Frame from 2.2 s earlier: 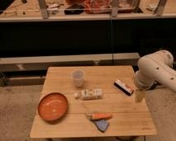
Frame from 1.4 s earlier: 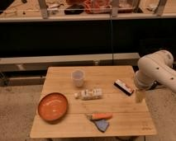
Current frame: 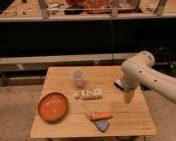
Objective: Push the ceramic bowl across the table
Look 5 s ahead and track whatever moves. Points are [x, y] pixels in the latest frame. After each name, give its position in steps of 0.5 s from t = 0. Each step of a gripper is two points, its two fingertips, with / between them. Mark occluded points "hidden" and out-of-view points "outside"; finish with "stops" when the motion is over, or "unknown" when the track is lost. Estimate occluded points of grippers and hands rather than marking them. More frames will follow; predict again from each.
robot's right gripper: [125, 104]/[119, 84] [118, 105]/[110, 85] [109, 106]/[100, 87] [98, 106]/[89, 88] [90, 106]/[80, 89] [85, 104]/[75, 87] [82, 103]/[72, 87] [78, 103]/[68, 87] [74, 104]/[64, 88] [70, 104]/[60, 88] [68, 105]/[59, 89]

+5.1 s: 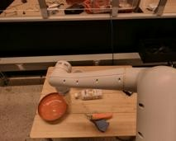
robot's right gripper: [68, 105]/[58, 89] [66, 105]/[57, 90] [64, 105]/[57, 92] [61, 101]/[60, 98] [61, 101]/[60, 99] [62, 102]/[61, 100] [62, 104]/[61, 102] [63, 104]/[62, 102] [62, 104]/[61, 102] [63, 104]/[62, 102] [63, 105]/[62, 104]

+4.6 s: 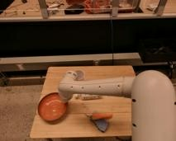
red ceramic bowl: [53, 107] [53, 107] [54, 107] [54, 107] [54, 107] [54, 107] [55, 107] [55, 107] [56, 107] [57, 107] [59, 106]
robot's right gripper: [63, 104]/[62, 102] [63, 105]/[62, 104] [63, 106]/[62, 104] [63, 106]/[62, 105] [63, 108]/[62, 106] [63, 108]/[62, 106] [63, 108]/[62, 107] [63, 108]/[62, 107] [64, 108]/[63, 106] [65, 107]/[64, 106] [66, 106]/[64, 104]

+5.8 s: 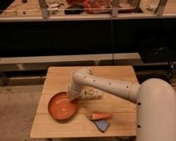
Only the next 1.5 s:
red ceramic bowl: [63, 106] [66, 104] [70, 101] [74, 100]
white plastic bottle: [90, 94] [91, 94] [93, 93] [95, 94]
robot's right gripper: [69, 102]/[67, 100] [71, 99]/[70, 98] [73, 98]/[72, 97] [77, 98]/[76, 96]

